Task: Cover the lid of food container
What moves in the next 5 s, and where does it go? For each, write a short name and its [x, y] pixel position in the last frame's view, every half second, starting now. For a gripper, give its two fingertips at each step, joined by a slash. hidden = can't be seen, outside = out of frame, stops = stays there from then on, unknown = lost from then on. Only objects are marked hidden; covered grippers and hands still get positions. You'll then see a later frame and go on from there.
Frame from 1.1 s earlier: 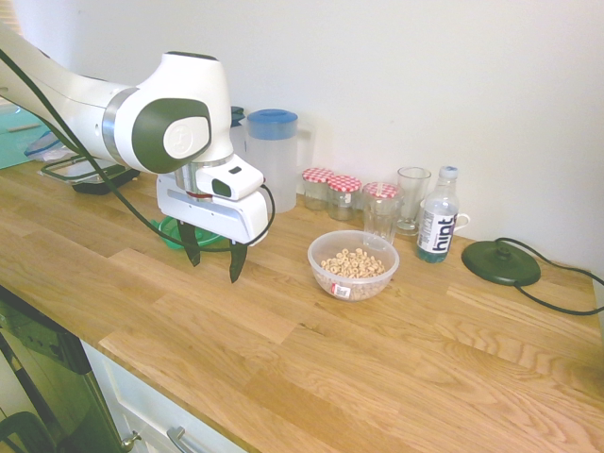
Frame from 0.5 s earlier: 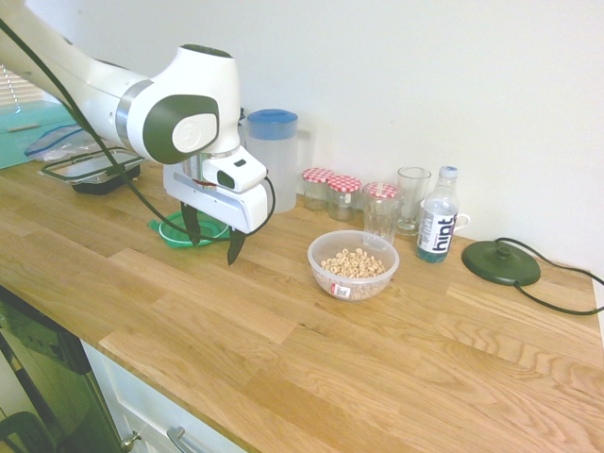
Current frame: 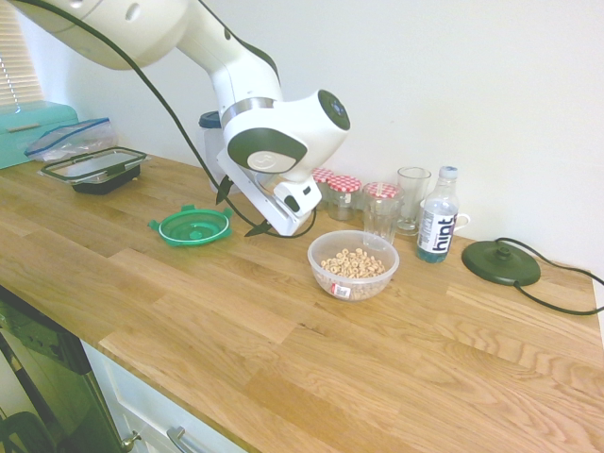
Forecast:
green plastic lid: [193, 228] [193, 228] [193, 228] [193, 228] [192, 227] [192, 227] [189, 225] [212, 204] [244, 176] [306, 165] [376, 167]
gripper: [248, 233]/[223, 204] [237, 239]/[213, 210] [230, 246]/[208, 217] [217, 238]/[196, 210] [214, 237]/[194, 208] [216, 240]/[201, 220] [212, 239]/[205, 230] [213, 227]/[212, 226] [238, 133]/[237, 133] [330, 140]/[328, 141] [410, 115]/[408, 117]

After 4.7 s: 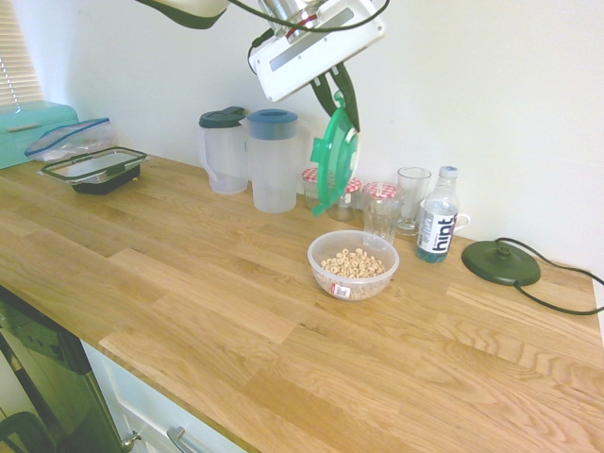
green plastic lid: [337, 159] [410, 174] [403, 202] [384, 215] [373, 224] [367, 226] [359, 228] [352, 237] [349, 242] [348, 247] [346, 251]
gripper: [366, 122]/[364, 124] [418, 129]/[417, 131] [397, 168]/[396, 169] [374, 179]/[373, 181] [366, 188]/[366, 189] [359, 189]/[358, 191] [351, 191]/[350, 193] [344, 197]/[339, 210] [325, 192]/[309, 214] [302, 177]/[271, 192] [275, 187]/[240, 181]

